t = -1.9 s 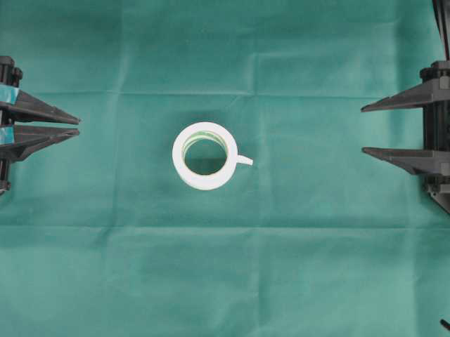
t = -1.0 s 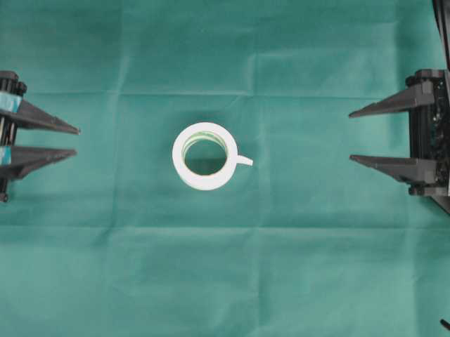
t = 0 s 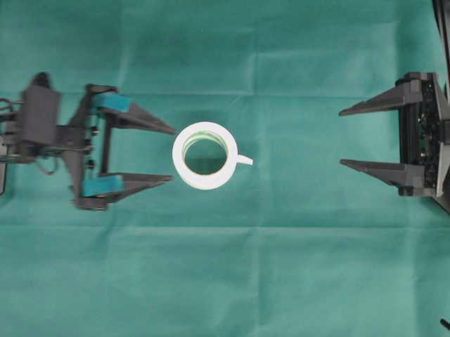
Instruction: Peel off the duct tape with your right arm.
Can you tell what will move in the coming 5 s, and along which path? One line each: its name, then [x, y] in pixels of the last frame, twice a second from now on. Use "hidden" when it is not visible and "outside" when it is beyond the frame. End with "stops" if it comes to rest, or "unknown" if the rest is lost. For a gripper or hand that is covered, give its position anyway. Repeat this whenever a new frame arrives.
white duct tape roll: [205, 156] [205, 156] [205, 156] [205, 156] [205, 156] [204, 156] [202, 157] [197, 156] [186, 149] [184, 157] [187, 168]
robot's left gripper: [158, 156] [194, 165] [188, 181] [197, 184] [206, 187] [205, 188] [190, 183] [181, 178] [181, 176] [176, 181] [171, 199]
robot's right gripper: [360, 137] [359, 136] [356, 138] [354, 139] [354, 139] [354, 139] [354, 139] [353, 140] stops

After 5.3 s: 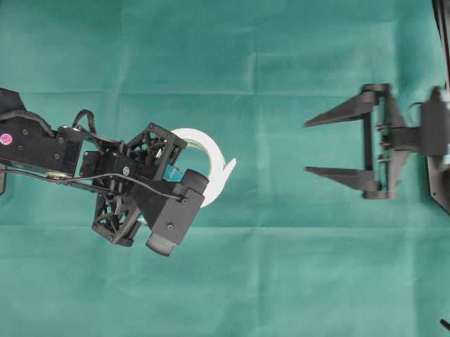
white duct tape roll: [187, 169] [187, 170] [187, 170] [187, 170] [187, 170] [187, 170] [187, 170] [186, 171] [186, 168] [186, 163] [184, 153]
robot's left gripper: [172, 199] [172, 199] [172, 200] [172, 200] [171, 200] [172, 200] [171, 199] [170, 200] [170, 200] [166, 186] [166, 174]
robot's right gripper: [320, 145] [269, 152] [247, 164] [244, 176] [245, 181] [248, 185] [243, 178] [242, 176] stops

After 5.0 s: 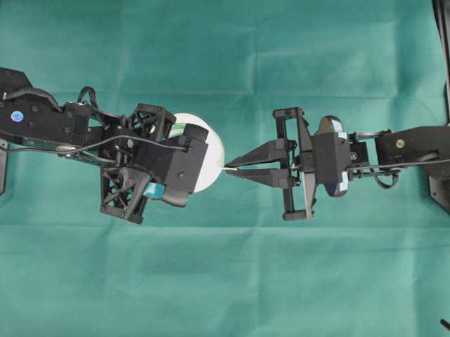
white duct tape roll: [184, 153] [184, 147] [182, 141] [178, 135] [176, 132] [173, 130] [170, 126] [161, 114] [156, 111] [158, 122] [161, 137]
robot's left gripper: [166, 174] [165, 168] [165, 161] [162, 153] [159, 148] [162, 149] [160, 142] [154, 127] [154, 132] [157, 147] [163, 166]
robot's right gripper: [242, 174] [242, 173] [238, 181] [233, 189] [227, 199] [224, 203] [222, 207] [223, 235] [224, 236] [227, 226] [238, 190]

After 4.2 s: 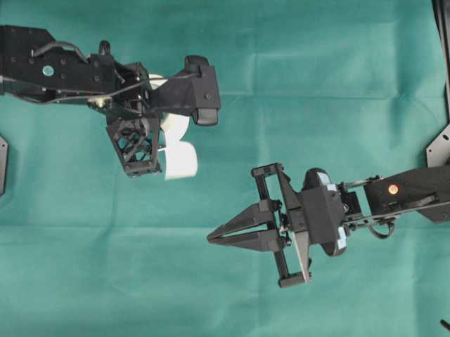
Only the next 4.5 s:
white duct tape roll: [156, 112] [159, 127] [162, 142] [162, 152] [166, 153] [169, 161] stops
robot's left gripper: [155, 136] [158, 156] [166, 170] [162, 180] [165, 178] [161, 178] [160, 174] [154, 167] [140, 163] [136, 157]
robot's right gripper: [224, 236] [231, 211] [242, 177] [253, 161] [254, 161] [254, 162] [254, 163] [255, 163] [260, 163] [269, 160]

